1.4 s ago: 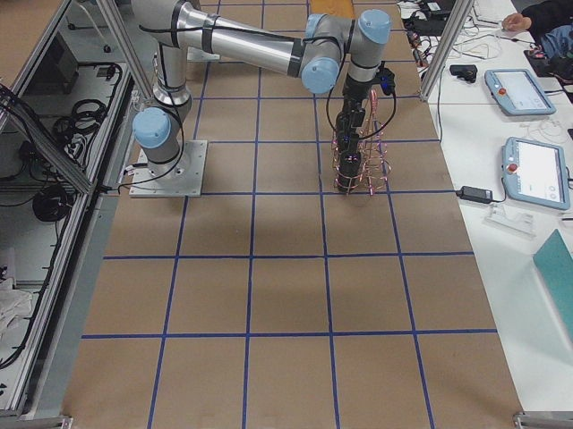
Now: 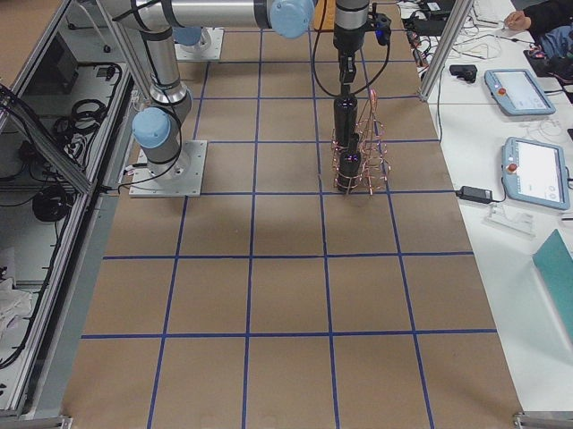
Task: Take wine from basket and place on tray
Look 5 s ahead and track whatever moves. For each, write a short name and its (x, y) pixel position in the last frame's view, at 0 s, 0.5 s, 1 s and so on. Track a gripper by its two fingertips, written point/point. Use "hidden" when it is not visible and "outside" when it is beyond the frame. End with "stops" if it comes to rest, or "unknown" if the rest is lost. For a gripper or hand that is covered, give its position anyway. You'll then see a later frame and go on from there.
dark wine bottle: (345, 119) (326, 96) (308, 74) (297, 60) (290, 52) stops
right gripper: (346, 90)/(346, 86) (326, 68)/(326, 64) (307, 47)/(307, 43) (294, 33)/(294, 29) (291, 26)/(291, 22) (302, 32)/(302, 28) (314, 37)/(314, 33) (327, 55)/(327, 51) (329, 59)/(329, 55) (327, 57)/(327, 52) (324, 55)/(324, 51)

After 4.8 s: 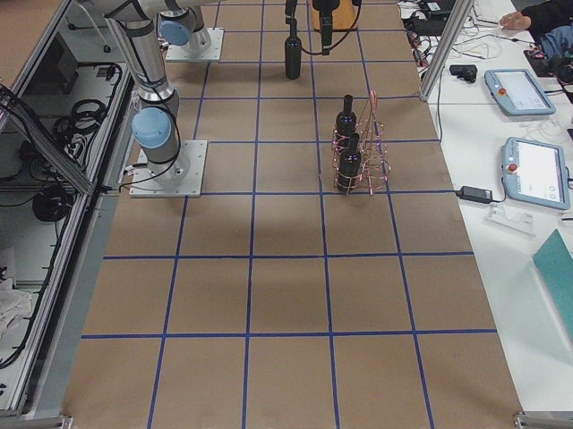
dark wine bottle: (293, 54) (293, 54) (293, 54) (292, 54) (291, 54) (295, 51) (302, 40) (314, 19) hidden hidden hidden

